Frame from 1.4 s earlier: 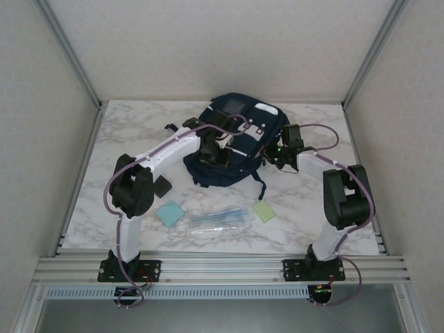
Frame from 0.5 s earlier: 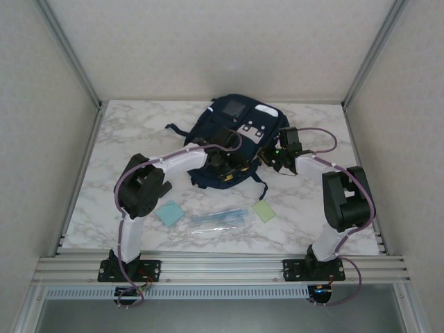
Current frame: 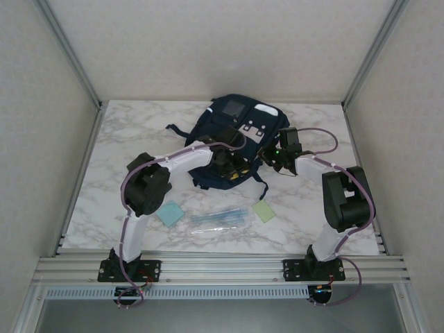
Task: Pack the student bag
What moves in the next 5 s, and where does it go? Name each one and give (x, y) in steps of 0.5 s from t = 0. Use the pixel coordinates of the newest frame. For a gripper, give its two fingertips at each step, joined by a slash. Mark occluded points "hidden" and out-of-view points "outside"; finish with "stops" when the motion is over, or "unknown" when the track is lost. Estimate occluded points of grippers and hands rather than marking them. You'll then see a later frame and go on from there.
navy blue backpack: (234, 141) (231, 139) (228, 137) (225, 135) (225, 135) (225, 137) stops
left gripper: (236, 178)/(248, 170) (229, 182)/(240, 171) (221, 186)/(233, 172) (217, 187)/(226, 170) (216, 186)/(223, 176) (212, 178)/(219, 173) (215, 174)/(224, 169) (218, 171)/(232, 167) (233, 179)/(241, 174) (239, 183)/(244, 177) (236, 182)/(240, 177)
right gripper: (258, 153)/(262, 158) (252, 156)/(256, 161) (246, 159)/(250, 165) (241, 162)/(245, 167) (241, 162)/(245, 167) (240, 162)/(244, 167) (243, 161)/(247, 167) (248, 161)/(252, 166) stops

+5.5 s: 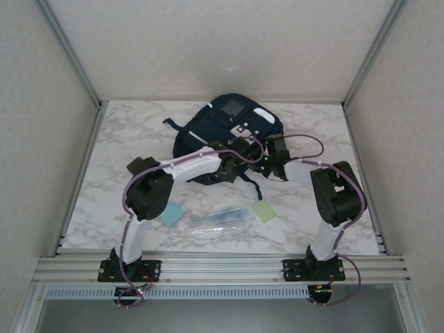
left gripper: (230, 182)/(235, 178) (228, 182)/(233, 179) (222, 181)/(228, 178) (215, 180)/(222, 176) (208, 177)/(213, 172) (214, 169)/(219, 165) (214, 169)/(220, 166) (214, 170)/(220, 166) (219, 167)/(224, 162) (217, 163)/(222, 158) (213, 162)/(218, 157)
right gripper: (248, 162)/(251, 166) (248, 162)/(251, 166) (247, 162)/(250, 166) (246, 161)/(250, 166) (248, 158)/(252, 164) (245, 152)/(252, 161) (237, 158)/(244, 169) (237, 157)/(243, 165) (237, 148)/(242, 155) (237, 144)/(241, 150) (237, 144)/(242, 150)

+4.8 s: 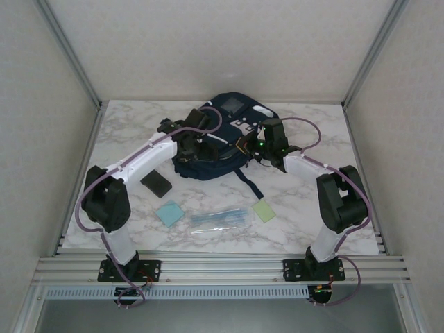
navy blue backpack: (223, 137) (224, 136) (224, 136) (225, 136) (225, 136) (227, 137) (236, 141) (240, 142) stops
left gripper: (213, 161)/(218, 156) (214, 163)/(218, 158) (214, 165)/(219, 159) (214, 167)/(218, 160) (210, 163)/(214, 156) (211, 161)/(214, 153) (232, 163)/(236, 155) (241, 165)/(245, 157) (243, 167)/(246, 160) (213, 162)/(217, 157) (207, 156)/(209, 151)
right gripper: (237, 144)/(241, 150) (238, 143)/(243, 149) (240, 143)/(244, 149) (243, 142)/(247, 147) (252, 136)/(256, 142) (258, 132)/(263, 139) (256, 138)/(262, 149) (254, 144)/(261, 155) (254, 150)/(260, 158) (255, 153)/(260, 160) (258, 149)/(263, 155)

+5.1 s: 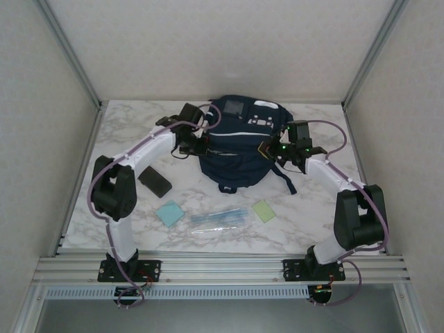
navy blue backpack: (243, 141) (250, 138) (254, 139) (255, 138) (258, 139) (261, 141) (263, 144) stops
left gripper: (206, 155)/(209, 150) (233, 167)/(236, 160) (240, 160)/(246, 153) (238, 161)/(244, 155) (245, 154)/(251, 146) (254, 156)/(259, 146) (260, 163)/(265, 155) (245, 161)/(248, 152) (245, 163)/(248, 155) (245, 166)/(248, 159) (228, 150)/(230, 145)
right gripper: (258, 148)/(263, 155) (267, 145)/(272, 150) (272, 140)/(277, 146) (273, 137)/(277, 143) (272, 131)/(281, 145) (272, 133)/(280, 147) (272, 140)/(276, 146) (274, 132)/(278, 138) (275, 131)/(279, 137) stops

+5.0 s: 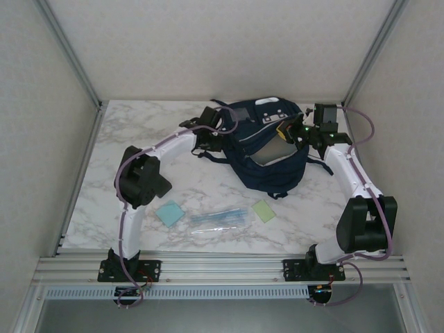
left gripper: (227, 149)/(229, 144) (236, 159)/(239, 152) (244, 167)/(248, 158) (244, 167)/(248, 159) (244, 168)/(248, 160) (245, 168)/(248, 160) (247, 166)/(250, 158) (245, 164)/(248, 155) (236, 157)/(239, 150) (220, 147)/(222, 138) (177, 160)/(190, 144)
right gripper: (277, 128)/(280, 135) (277, 128)/(280, 134) (277, 127)/(280, 133) (277, 127)/(281, 133) (278, 126)/(281, 133) (278, 126)/(282, 133) (278, 126)/(282, 133) (278, 126)/(281, 133) (277, 126)/(280, 132) (273, 125)/(276, 132) (262, 126)/(270, 138)

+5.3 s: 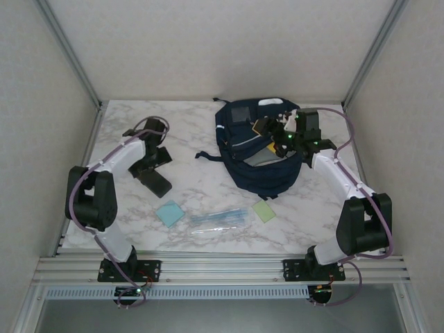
black smartphone: (155, 182) (156, 181) (162, 177) (182, 165) (196, 158) (200, 157) (266, 142) (301, 140) (309, 143) (315, 145) (299, 147)
left gripper: (135, 176)/(170, 159) (136, 184)/(166, 163) (146, 180)/(168, 163) (168, 170)/(188, 150) (180, 164)/(201, 141) (180, 166)/(207, 136) (222, 162)/(236, 144) (248, 165)/(256, 156) (253, 165)/(259, 160) (251, 153)/(256, 147) (249, 139)/(254, 132)
right gripper: (253, 128)/(268, 147) (254, 140)/(271, 157) (251, 144)/(268, 159) (225, 147)/(242, 158) (207, 152)/(220, 156) (200, 158)/(203, 154) (263, 146)/(269, 148) (297, 145)/(303, 149) (304, 148)/(309, 152) (308, 151)/(314, 155) (295, 152)/(300, 151)

